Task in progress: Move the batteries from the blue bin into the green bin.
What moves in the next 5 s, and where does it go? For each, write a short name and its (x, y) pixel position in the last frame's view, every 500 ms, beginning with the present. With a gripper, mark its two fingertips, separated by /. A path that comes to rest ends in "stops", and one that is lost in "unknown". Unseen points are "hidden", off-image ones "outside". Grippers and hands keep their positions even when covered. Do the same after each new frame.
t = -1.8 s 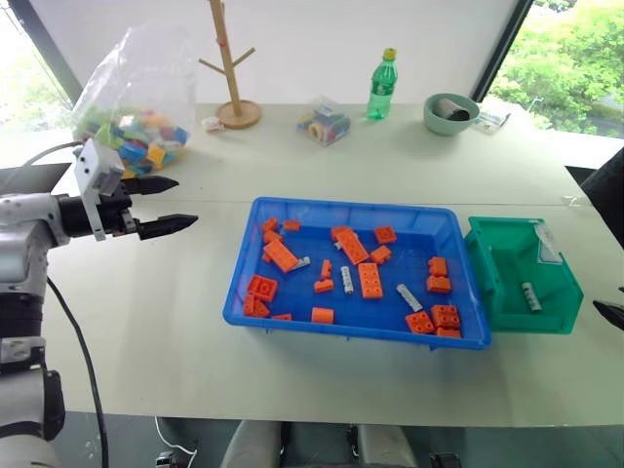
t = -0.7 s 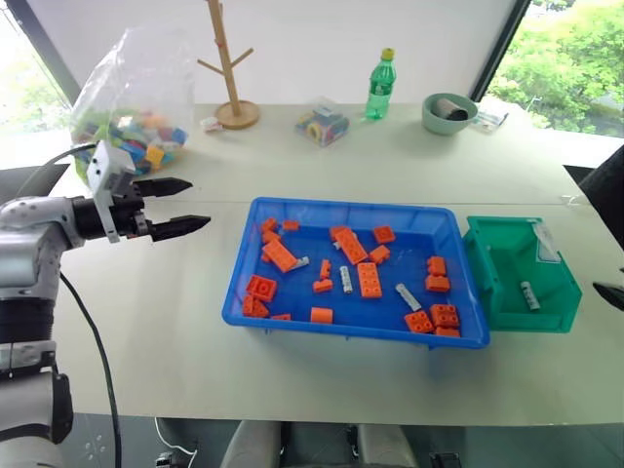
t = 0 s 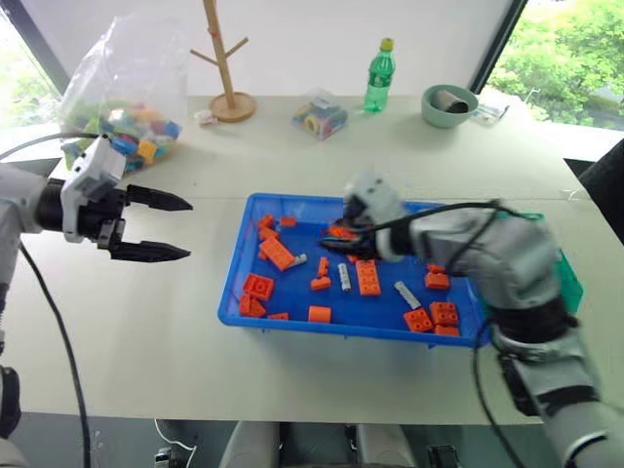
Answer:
grey battery: (294, 261) hidden hidden hidden (278, 261) (279, 260) (279, 260) (277, 261) (278, 264) (293, 243) (388, 218)
grey battery: (344, 276) (337, 275) (332, 274) (330, 273) (329, 273) (331, 273) (329, 273) (328, 273) (328, 273) (333, 273) (344, 274)
grey battery: hidden hidden hidden hidden hidden (329, 236) hidden hidden hidden hidden (341, 237)
grey battery: (408, 294) hidden hidden hidden hidden (392, 287) (391, 287) (389, 287) (389, 287) (394, 288) (406, 291)
long orange brick: (277, 254) (269, 253) (261, 248) (255, 239) (249, 231) (279, 232) (290, 239) hidden hidden hidden (306, 238)
long orange brick: (350, 245) hidden hidden hidden hidden (335, 241) hidden hidden hidden hidden (349, 243)
long orange brick: (368, 278) (359, 276) (355, 275) (353, 274) (352, 274) (354, 273) (352, 272) (350, 272) (351, 272) (356, 273) (367, 275)
small orange brick: (338, 230) hidden hidden hidden hidden hidden hidden (322, 227) (322, 227) (327, 228) (338, 229)
left gripper: (193, 208)/(191, 254) (199, 203)/(196, 249) (200, 201)/(197, 247) (198, 201)/(196, 247) (197, 202)/(194, 248) (202, 197)/(200, 243) (206, 196)/(204, 242) (206, 202)/(202, 249) (206, 205)/(201, 252) (214, 205)/(209, 252) (233, 201)/(226, 248)
right gripper: (319, 243)/(334, 222) (278, 250)/(284, 226) (257, 251)/(258, 227) (251, 248)/(248, 225) (245, 245)/(238, 223) (248, 225)/(259, 202) (257, 260)/(263, 225) (267, 285)/(264, 247) (270, 279)/(270, 256) (284, 250)/(286, 239) (377, 220)/(385, 207)

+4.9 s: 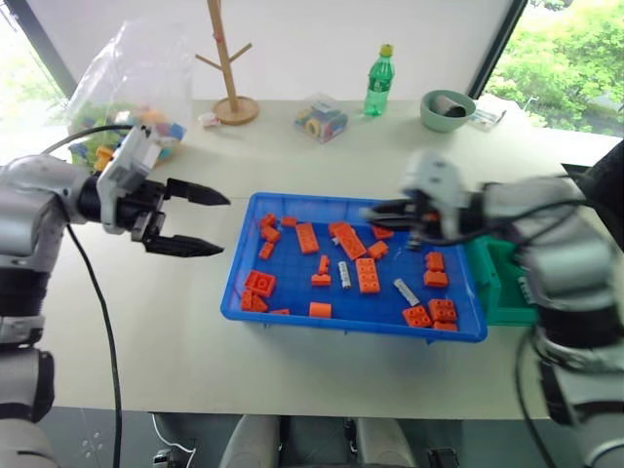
grey battery: (375, 212) (436, 245) (497, 279) hidden hidden hidden hidden hidden (498, 277) stops
grey battery: (344, 274) (341, 274) (337, 274) (339, 274) (339, 274) (337, 274) (335, 273) (334, 273) (336, 275) (336, 271) (336, 262)
left gripper: (231, 203)/(224, 250) (239, 194)/(233, 241) (248, 185)/(242, 233) (247, 186)/(242, 233) (246, 187)/(241, 233) (245, 188)/(240, 234) (244, 189)/(238, 235) (243, 190)/(237, 236) (242, 188)/(236, 235) (241, 185)/(236, 233) (242, 183)/(237, 231)
right gripper: (366, 218)/(371, 208) (422, 225)/(441, 207) (478, 232)/(511, 206) (385, 228)/(406, 202) (333, 248)/(350, 224) (322, 266)/(344, 240) (311, 277)/(334, 246) (312, 282)/(333, 251) (314, 285)/(332, 257) (325, 279)/(333, 261) (335, 268)/(340, 257)

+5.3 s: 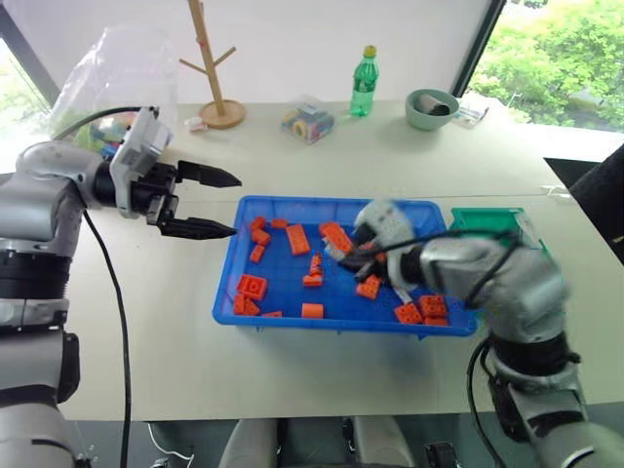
grey battery: (337, 255) (522, 238) hidden hidden hidden hidden hidden hidden hidden hidden hidden
long orange brick: (340, 241) (344, 242) (344, 242) (344, 241) (344, 241) (340, 233) (292, 259) (285, 259) stops
left gripper: (242, 183)/(237, 232) (254, 182)/(250, 229) (255, 182)/(249, 229) (253, 181)/(248, 229) (252, 180)/(247, 228) (252, 180)/(247, 228) (253, 180)/(248, 228) (254, 176)/(250, 225) (247, 172)/(244, 221) stops
right gripper: (338, 261)/(346, 252) (519, 250)/(532, 241) (464, 255)/(484, 230) (393, 252)/(408, 228) (323, 249)/(332, 225) (327, 238)/(332, 218) (274, 262)/(292, 234) (325, 250)/(333, 214) (322, 256)/(327, 219) (324, 252)/(327, 226) (327, 235)/(331, 224)

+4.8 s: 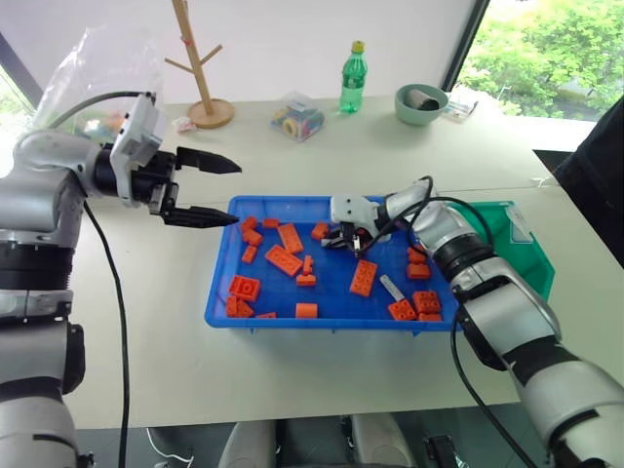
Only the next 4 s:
grey battery: (331, 238) (342, 213) (385, 224) (449, 260) (507, 292) (500, 288) hidden (499, 287) (499, 294)
grey battery: (392, 288) (396, 289) (399, 290) (402, 291) (408, 293) (404, 292) (409, 273) (478, 256) (504, 262)
long orange brick: (290, 238) (294, 237) (297, 237) (300, 237) stops
long orange brick: (284, 259) (287, 259) (290, 258) (293, 258) stops
long orange brick: (364, 278) (367, 279) (370, 279) (372, 280) (378, 281) (374, 281) stops
small orange brick: (320, 231) (325, 230) (328, 229) (331, 230) stops
left gripper: (242, 171)/(239, 219) (249, 172)/(246, 221) (258, 174)/(253, 223) (268, 176)/(261, 225) (275, 179)/(266, 228) (274, 181)/(266, 230) (275, 181)/(266, 231) (277, 178)/(269, 227) (269, 176)/(262, 224)
right gripper: (324, 245)/(327, 234) (333, 221)/(338, 210) (361, 216)/(373, 202) (401, 224)/(424, 206) (405, 245)/(434, 228) (387, 302)/(410, 280) (401, 280)/(416, 265) (472, 259)/(487, 248) (541, 250)/(564, 234)

